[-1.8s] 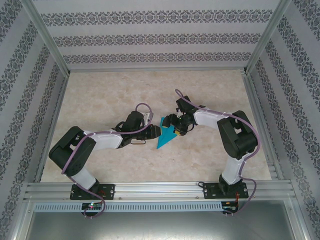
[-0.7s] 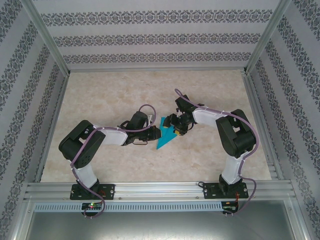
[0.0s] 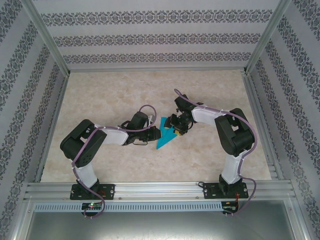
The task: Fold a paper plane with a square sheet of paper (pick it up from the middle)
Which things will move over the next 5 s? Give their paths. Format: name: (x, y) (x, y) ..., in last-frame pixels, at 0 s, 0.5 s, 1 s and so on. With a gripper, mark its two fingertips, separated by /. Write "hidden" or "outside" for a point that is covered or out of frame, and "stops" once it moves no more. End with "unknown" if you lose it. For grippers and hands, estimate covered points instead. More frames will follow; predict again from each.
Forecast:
robot's right gripper: (167, 129)/(175, 134) (168, 130)/(175, 134) (168, 130)/(176, 134) (168, 130)/(176, 134) (168, 131)/(176, 134) (168, 131)/(176, 134) (168, 131)/(176, 134) (167, 129)/(175, 132) (170, 123)/(172, 124) (166, 129)/(166, 129) (164, 130)/(165, 130)

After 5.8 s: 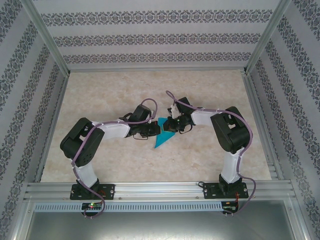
robot's right gripper: (164, 130)/(164, 130) (163, 130)/(164, 130) (163, 130)/(164, 130) (162, 130)/(164, 130) (162, 130)/(164, 130) (162, 130)/(164, 130) (162, 130)/(164, 130) (166, 127)/(170, 129) stops

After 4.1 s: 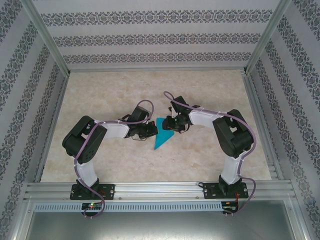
robot's right gripper: (164, 129)/(170, 129) (165, 129)/(171, 129) (164, 129)/(171, 130) (165, 130)/(172, 130) (165, 130)/(172, 130) (165, 130)/(172, 130) (165, 130)/(172, 130) (165, 130)/(172, 130) (168, 128)/(175, 129) (162, 126)/(163, 127) (162, 133)/(163, 133)

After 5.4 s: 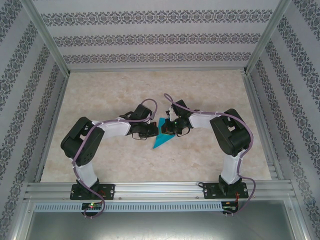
robot's right gripper: (162, 133)/(162, 133) (162, 133)/(162, 133) (164, 129)/(164, 129) (165, 126)/(166, 126) (168, 125)/(169, 126) (163, 129)/(164, 129) (165, 128)/(165, 128) (179, 110)/(179, 111) (163, 123)/(163, 123) (163, 127)/(163, 128) (163, 127)/(163, 127)

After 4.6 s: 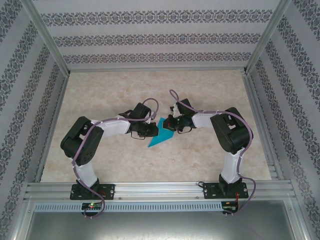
robot's left gripper: (156, 134)/(158, 134) (157, 135)/(160, 134) (155, 139)/(157, 138) (158, 139)/(160, 138) (157, 140)/(160, 139) (157, 141)/(159, 140) (155, 145)/(158, 144) (153, 147)/(155, 146) (155, 145)/(158, 144) (152, 147)/(155, 146) (150, 149)/(153, 148)

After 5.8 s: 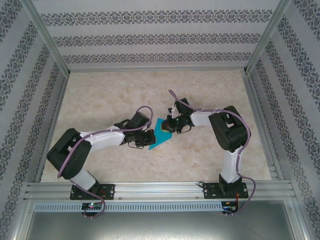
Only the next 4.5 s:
robot's left gripper: (154, 142)/(155, 142) (153, 145)/(153, 145) (152, 146)/(152, 145) (151, 146)/(152, 146) (151, 146)/(152, 146) (151, 146)/(152, 146) (152, 146)/(152, 146) (151, 146)/(153, 145) (139, 131)/(152, 126) (135, 132)/(148, 125)
robot's right gripper: (162, 130)/(162, 130) (162, 130)/(162, 130) (162, 130)/(162, 130) (161, 127)/(161, 127) (154, 138)/(154, 138) (156, 136)/(156, 136) (170, 120)/(170, 120) (176, 114)/(178, 115) (163, 126)/(168, 129) (159, 126)/(159, 126)

